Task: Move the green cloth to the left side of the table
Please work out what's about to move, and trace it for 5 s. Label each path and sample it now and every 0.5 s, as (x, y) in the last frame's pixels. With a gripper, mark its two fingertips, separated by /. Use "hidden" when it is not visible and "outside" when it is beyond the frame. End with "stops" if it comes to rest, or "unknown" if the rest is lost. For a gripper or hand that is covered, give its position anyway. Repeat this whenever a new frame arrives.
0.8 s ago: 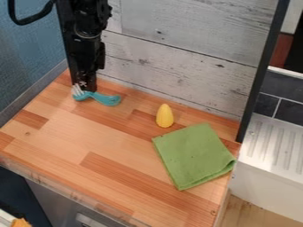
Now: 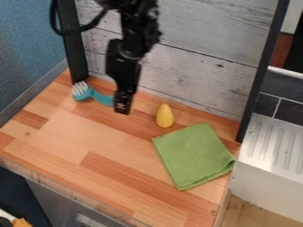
green cloth: (193, 155) (193, 155) (193, 155) (193, 155) (177, 157) (142, 162) (111, 160) (86, 145) (56, 133) (39, 126) (36, 125)
black robot gripper: (121, 113)/(127, 102) (159, 133)/(170, 119) (197, 153)/(213, 135) (197, 167)/(211, 150) (178, 167)/(186, 165) (142, 172)/(149, 170) (110, 167)/(117, 165) (90, 152)/(96, 150) (64, 139)/(69, 135) (50, 131)/(53, 126) (46, 118)/(47, 106)

